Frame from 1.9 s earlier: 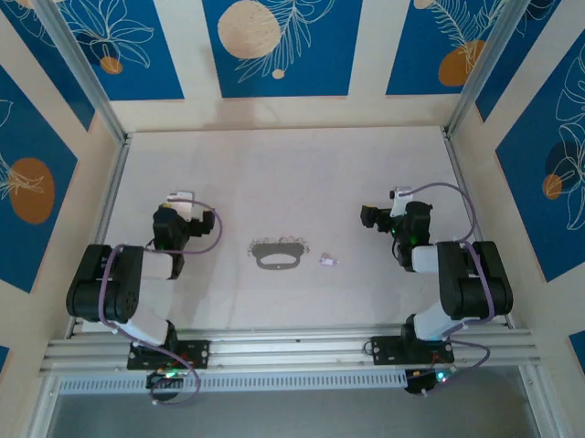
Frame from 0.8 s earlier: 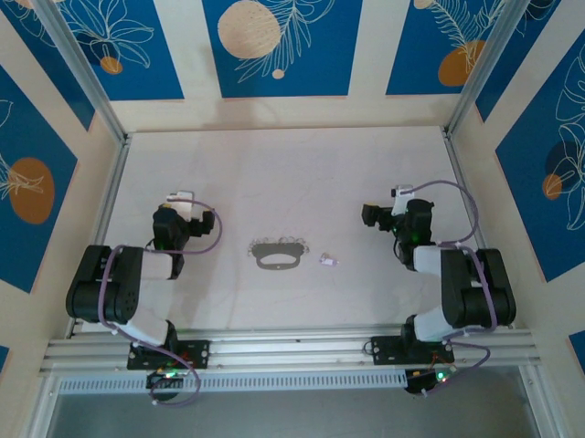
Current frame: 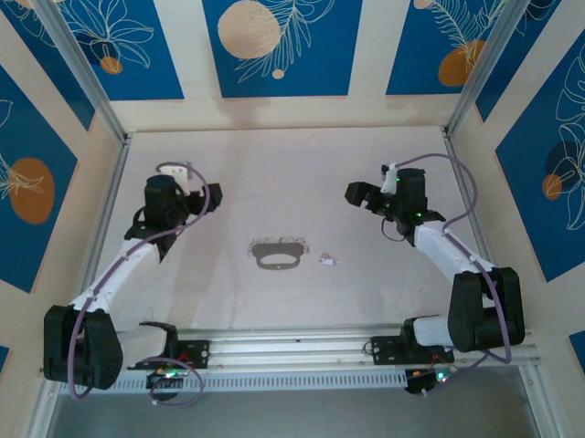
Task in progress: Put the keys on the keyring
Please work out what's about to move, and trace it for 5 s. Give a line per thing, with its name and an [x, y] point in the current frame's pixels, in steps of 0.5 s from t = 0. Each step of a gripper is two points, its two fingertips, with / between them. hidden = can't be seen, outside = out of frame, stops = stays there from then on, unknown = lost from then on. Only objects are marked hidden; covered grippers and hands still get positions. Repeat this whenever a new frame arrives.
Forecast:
grey metal keyring holder with rings: [278, 254] [278, 254] [278, 254] [279, 252] [275, 240] [271, 227] stops
robot's left gripper: [190, 189]/[216, 186] [249, 238]/[273, 241] [267, 251]/[291, 253] [273, 246]/[297, 247] [270, 224]/[293, 224] [273, 202]/[294, 202] [256, 225]/[278, 223] [251, 223]/[274, 222] [249, 225]/[272, 224] [247, 225]/[270, 223] [243, 225]/[267, 222]
robot's right gripper: [348, 189]/[370, 196] [333, 212]/[356, 217] [336, 222]/[363, 228] [331, 224]/[356, 230] [319, 236]/[338, 241] [299, 231]/[317, 235] [286, 234]/[303, 238] [280, 228]/[296, 232] [280, 222]/[296, 226] [281, 224]/[297, 228] [280, 231]/[297, 234]

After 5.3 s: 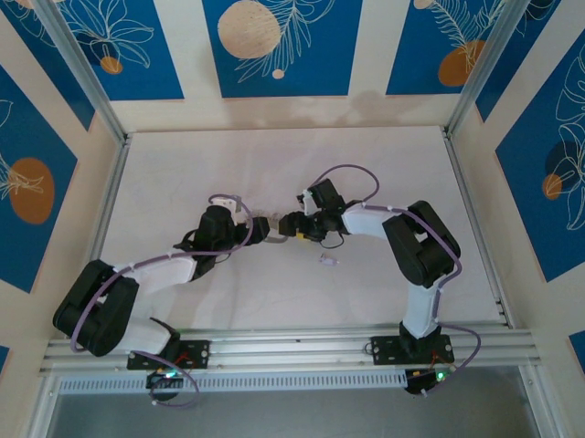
robot's right gripper: [280, 231]/[297, 235] [278, 225]/[295, 229] [278, 219]/[295, 222] [278, 221]/[295, 223] [280, 222]/[296, 224] [282, 222]/[296, 223] [284, 223]/[297, 223] [287, 223]/[297, 223] [285, 222]/[294, 221] [285, 225]/[295, 224] [288, 217]/[297, 216]

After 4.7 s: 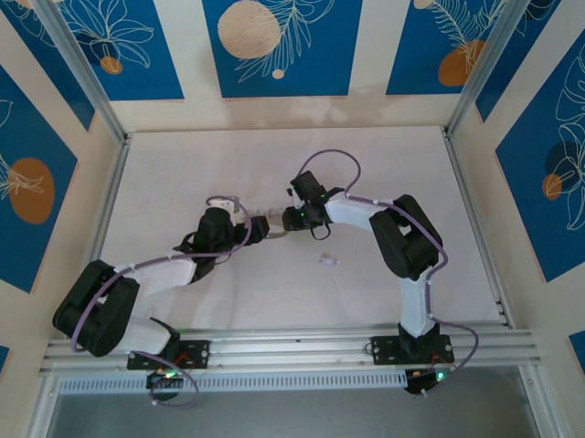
robot's left gripper: [241, 225]/[265, 221] [240, 224]/[264, 220] [248, 219]/[272, 217] [258, 217]/[281, 217] [258, 218]/[282, 218] [259, 220]/[283, 221] [253, 217]/[280, 219] stops
robot's right gripper: [287, 224]/[297, 222] [288, 209]/[297, 208] [286, 210]/[296, 209] [291, 219]/[298, 219] [291, 229]/[298, 229] [288, 221]/[308, 220] [287, 240]/[308, 238] [281, 248]/[302, 246] [280, 234]/[300, 234] [282, 239]/[302, 239] [279, 238]/[298, 238]

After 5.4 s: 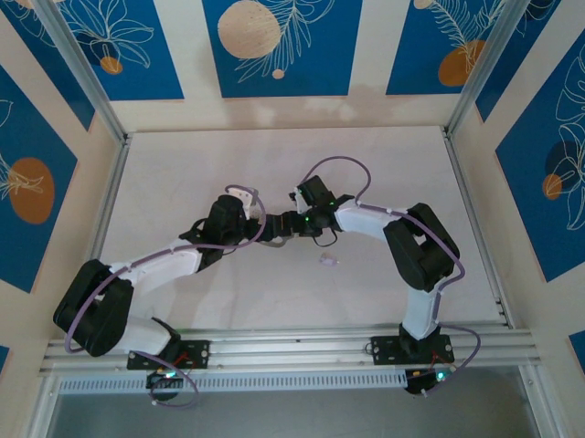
robot's left gripper: [249, 216]/[277, 219] [248, 216]/[277, 219] [248, 215]/[276, 219] [248, 215]/[276, 218] [248, 214]/[276, 218] [248, 214]/[276, 218] [248, 214]/[276, 217] [248, 215]/[276, 218] [262, 226]/[283, 229] [286, 233]/[301, 235] [290, 234]/[304, 236]
robot's right gripper: [277, 231]/[296, 230] [283, 238]/[301, 238] [279, 235]/[297, 235] [276, 231]/[294, 231] [284, 231]/[301, 232] [286, 231]/[301, 232] [286, 232]/[296, 232] [285, 233]/[294, 233] [308, 218]/[322, 221] [318, 221]/[333, 225] [318, 220]/[333, 225]

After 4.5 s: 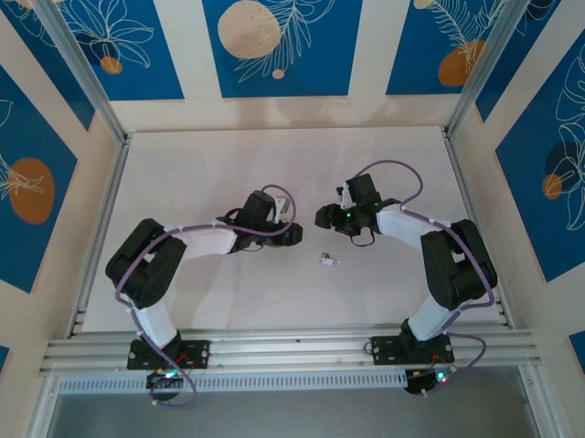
grey metal keyring holder with rings: [270, 231] [270, 231] [270, 231] [270, 231] [271, 230] hidden hidden [273, 219] [277, 215] [281, 212] hidden
robot's left gripper: [286, 233]/[301, 235] [290, 234]/[304, 236] [290, 232]/[304, 234] [290, 233]/[305, 235] [293, 232]/[307, 235] [294, 234]/[306, 237] [292, 232]/[302, 237] [293, 231]/[297, 233] [295, 230]/[295, 230] [300, 218]/[300, 218] [312, 204]/[312, 204]
robot's right gripper: [318, 221]/[333, 226] [318, 220]/[333, 225] [318, 220]/[333, 224] [318, 220]/[333, 224] [318, 220]/[333, 224] [318, 219]/[333, 224] [318, 220]/[332, 224] [317, 220]/[332, 225] [318, 221]/[332, 227] [315, 213]/[329, 219] [335, 188]/[347, 197]

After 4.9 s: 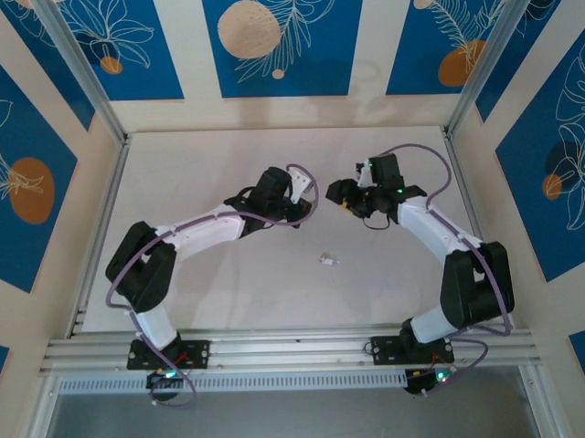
grey metal keyring holder with rings: hidden hidden hidden [323, 205] [326, 206] [328, 207] [325, 206] [324, 204] [330, 201] stops
robot's left gripper: [308, 206]/[309, 206] [321, 198]/[321, 198] [323, 192]/[323, 192] [324, 189]/[324, 189] [326, 186]/[326, 186] [327, 186]/[327, 186] [328, 183]/[328, 183] [328, 181]/[328, 182] [319, 167]/[323, 175] stops
robot's right gripper: [327, 195]/[341, 203] [340, 182]/[349, 189] [336, 185]/[341, 189] [340, 178]/[343, 180] [333, 180]/[335, 180] [330, 182]/[331, 182] [330, 180]/[330, 180] [330, 179]/[330, 178] [333, 178]/[333, 178] stops

